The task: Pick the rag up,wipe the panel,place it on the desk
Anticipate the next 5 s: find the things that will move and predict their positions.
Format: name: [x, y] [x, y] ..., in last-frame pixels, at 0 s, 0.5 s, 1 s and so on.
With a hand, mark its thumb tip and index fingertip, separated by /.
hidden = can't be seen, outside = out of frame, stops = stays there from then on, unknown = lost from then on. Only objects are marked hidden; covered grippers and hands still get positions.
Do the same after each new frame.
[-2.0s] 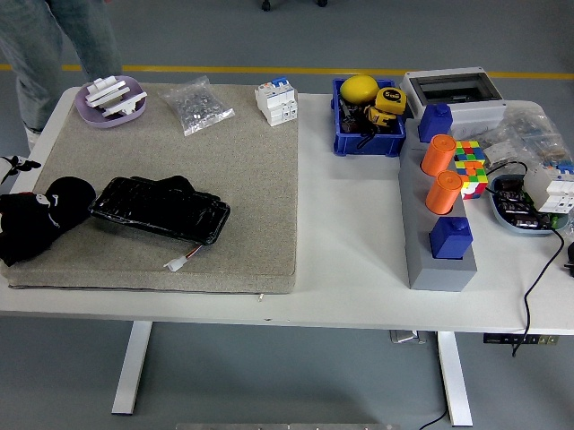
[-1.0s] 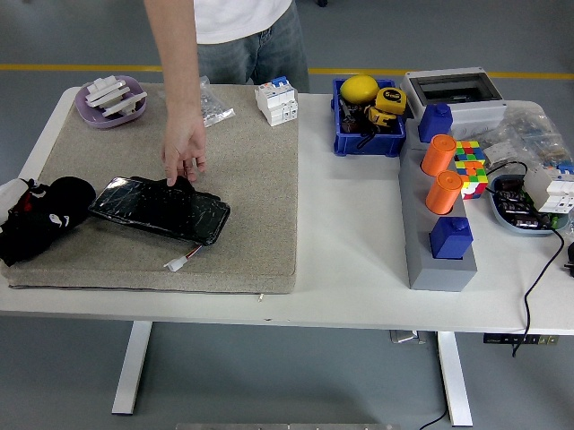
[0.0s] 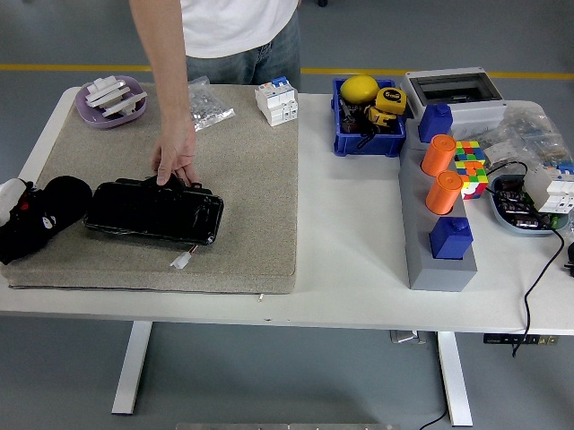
black cloth rag: [39, 217] [37, 212] [50, 198] [69, 196] [107, 200] [147, 207] [181, 217] [184, 217] [151, 209] [111, 204] [81, 201]
left robot hand: [57, 228]/[43, 193] [55, 221]/[41, 187] [68, 208]/[55, 171] [84, 207]/[73, 170] [121, 212]/[109, 175] [159, 222]/[151, 183] [191, 233]/[189, 191] [193, 234]/[192, 191] [161, 227]/[157, 185] [121, 221]/[113, 180] [92, 217]/[81, 176]

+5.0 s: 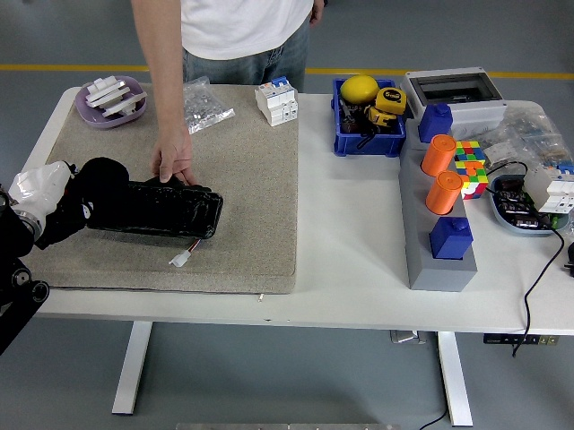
black cloth rag: [81, 201] [100, 202] [154, 207] [184, 212] [186, 213] [157, 207] [116, 203] [96, 201] [109, 200] [153, 204] [196, 212]
left robot hand: [92, 217]/[81, 176] [112, 218]/[102, 176] [163, 226]/[163, 182] [191, 232]/[195, 188] [193, 233]/[196, 190] [166, 228]/[164, 185] [126, 222]/[119, 181] [107, 219]/[97, 178] [118, 219]/[110, 176] [162, 224]/[158, 183] [202, 235]/[203, 191]
human hand on the right: [312, 20]/[313, 25] [311, 16]/[312, 23] [313, 1]/[318, 3] outside [310, 9]/[312, 13] stops

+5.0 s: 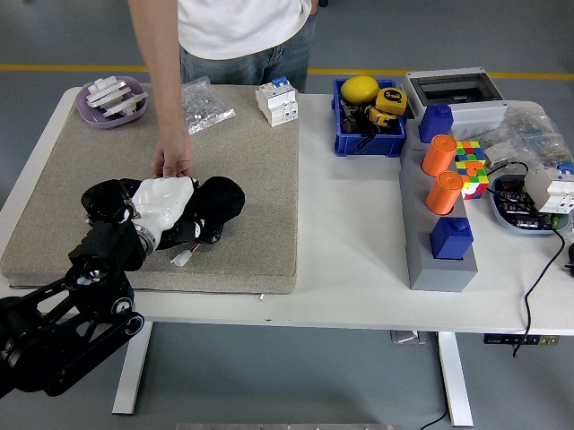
black cloth rag: [196, 212] [183, 208] [153, 203] [110, 200] [77, 199] [56, 200] [45, 209] [43, 216] [41, 214] [36, 215] [35, 214]
left robot hand: [202, 235]/[203, 191] [188, 231]/[187, 187] [159, 224]/[155, 182] [117, 219]/[110, 179] [86, 218]/[76, 179] [66, 217]/[54, 179] [56, 224]/[44, 187] [57, 230]/[44, 189] [63, 230]/[43, 183] [58, 209]/[39, 160] [79, 161]/[44, 116]
human hand on the left: [168, 183]/[181, 184] [166, 183]/[181, 184] [165, 183]/[179, 184] [164, 183]/[178, 183] [164, 183]/[178, 183] [151, 128]/[165, 129] [119, 2]/[130, 4] outside outside outside outside
human hand on the right: [312, 10]/[314, 15] [310, 10]/[312, 15] [309, 10]/[311, 14] [307, 9]/[309, 14] [297, 8]/[300, 13] [236, 9]/[243, 14] [141, 11]/[149, 14] outside outside outside outside

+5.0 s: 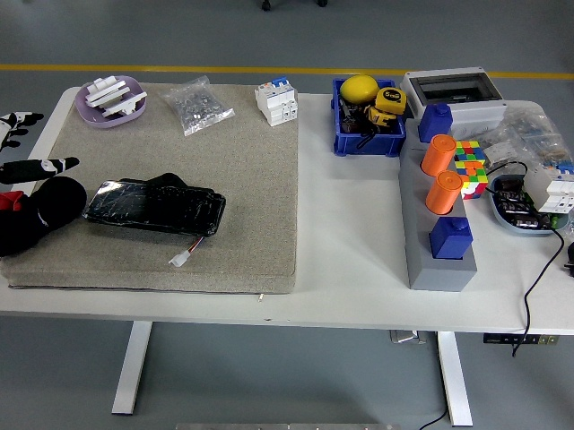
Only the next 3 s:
left robot hand: [79, 161]/[44, 116] [95, 147]/[65, 110] [105, 148]/[79, 115] [112, 152]/[88, 121] [111, 150]/[89, 120] [116, 150]/[95, 123] [120, 154]/[100, 126]

